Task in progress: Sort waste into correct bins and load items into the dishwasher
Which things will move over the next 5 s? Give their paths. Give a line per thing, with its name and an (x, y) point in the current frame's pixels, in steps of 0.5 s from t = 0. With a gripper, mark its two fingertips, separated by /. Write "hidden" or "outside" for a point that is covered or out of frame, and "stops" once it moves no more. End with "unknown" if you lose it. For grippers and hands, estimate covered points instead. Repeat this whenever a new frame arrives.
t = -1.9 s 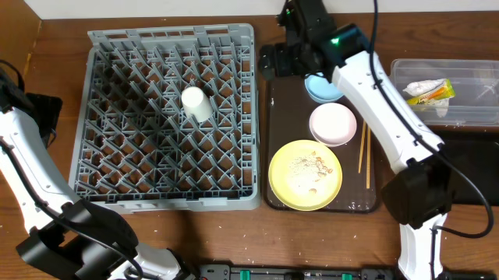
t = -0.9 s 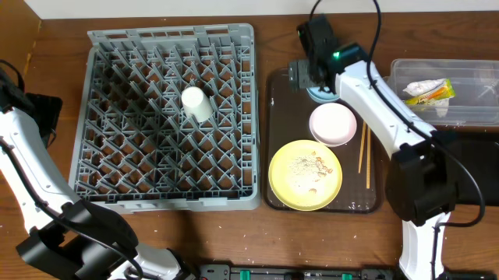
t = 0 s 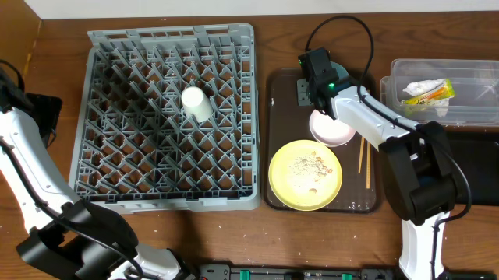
light blue bowl: (327, 82) (327, 82) (329, 86) (321, 75) (279, 50) (237, 26) (184, 17) (160, 49) (166, 46) (164, 50) (179, 58)
right gripper: (301, 102)/(307, 84) (299, 103)/(308, 86) (301, 98)/(310, 91) (293, 82)/(301, 76) (260, 57)/(263, 51) (226, 31)/(226, 25) (182, 28)/(180, 22) (160, 61)/(158, 55) (166, 58)/(165, 52) (164, 61)/(162, 55) (177, 66)/(175, 61)

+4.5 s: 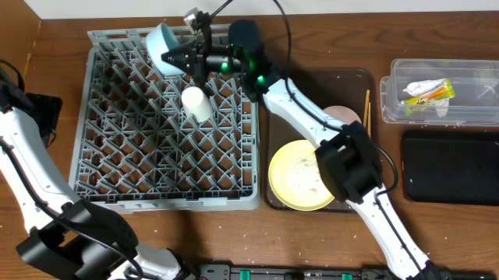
light blue bowl: (164, 50) (179, 58) (185, 39) (176, 58) (189, 52) (195, 55) (200, 58) (200, 57) (200, 57) (205, 54) (208, 51)
right gripper: (164, 61)/(162, 55) (177, 66)/(175, 61) (186, 48)/(184, 43) (176, 66)/(175, 60) (194, 59)/(194, 53) (206, 54)/(205, 48) (214, 51)/(212, 45) (203, 63)/(200, 53) (192, 75)/(189, 61) (197, 80)/(193, 65) (199, 78)/(193, 62)

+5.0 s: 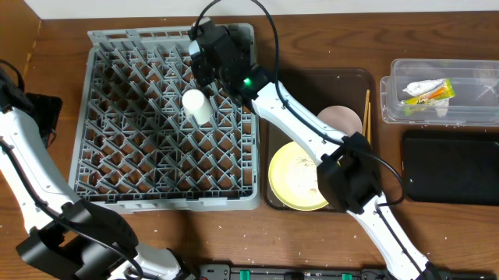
pink bowl: (338, 128) (338, 128) (338, 128) (338, 128) (338, 128) (338, 128) (338, 128) (338, 128) (337, 126) (335, 118) (279, 85)
right gripper: (199, 78)/(193, 62) (215, 66)/(210, 49) (227, 58)/(221, 39) (210, 70)/(203, 57) (214, 67)/(208, 53) (273, 54)/(273, 32) (289, 91)/(297, 78) (306, 128)/(321, 124) (309, 128)/(319, 124) (308, 120)/(316, 117) (262, 88)/(265, 83)

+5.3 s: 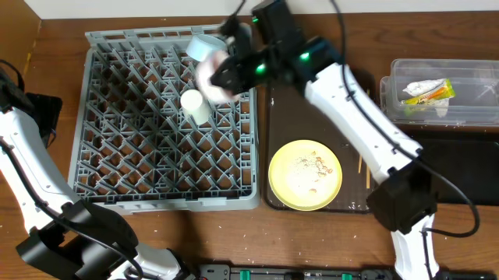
pink bowl: (218, 78) (149, 129) (143, 142) (141, 154) (148, 159) (150, 160) (150, 161) (150, 161) (150, 161) (150, 161) (159, 154)
left gripper: (59, 101)/(56, 113) (59, 101)/(56, 113) (59, 101)/(56, 113) (59, 101)/(56, 113) (59, 101)/(56, 113) (59, 101)/(56, 113) (59, 101)/(56, 113) (59, 101)/(56, 113) (59, 101)/(56, 113) (74, 109)/(70, 121) (88, 148)/(85, 159)
right gripper: (214, 83)/(212, 78) (147, 135)/(144, 131) (142, 143)/(139, 138) (139, 150)/(136, 145) (145, 151)/(141, 146) (158, 132)/(153, 127) (189, 111)/(183, 102) (234, 90)/(227, 73) (385, 42)/(388, 16) (423, 37)/(431, 11) (423, 37)/(431, 11)

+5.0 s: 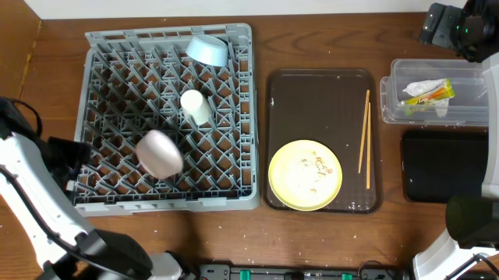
pink bowl: (159, 154) (182, 152) stops
left gripper: (88, 148)/(85, 159) (105, 154)/(102, 166) (169, 135)/(166, 147) (176, 136)/(172, 149) (176, 129)/(171, 141) (148, 121)/(142, 132) (126, 114)/(119, 124) stops
right gripper: (423, 37)/(431, 11) (423, 37)/(431, 11) (423, 37)/(431, 11) (423, 37)/(431, 11) (423, 37)/(431, 11) (420, 32)/(428, 6) (405, 34)/(412, 11) (361, 79)/(373, 71) (354, 112)/(370, 115) (354, 122)/(368, 125) (355, 125)/(364, 127)

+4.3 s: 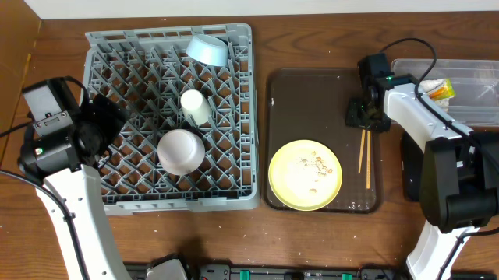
wooden chopstick: (364, 131) (361, 131) (357, 131) (343, 71) (247, 65) (247, 81) (247, 96) (246, 103) stops
wooden chopstick: (369, 145) (370, 145) (370, 145) (370, 145) (370, 145) (370, 145) (370, 145) (370, 145) (366, 145) (359, 144) (328, 76)
right gripper: (354, 121)/(370, 124) (354, 124)/(365, 126) (355, 127)/(361, 128) (341, 69)/(346, 70) (246, 69)/(250, 70) (275, 71)/(283, 73) (304, 72)/(317, 75) (338, 104)/(357, 107) (354, 130)/(371, 132) (356, 138)/(363, 138) (327, 75)/(332, 75)

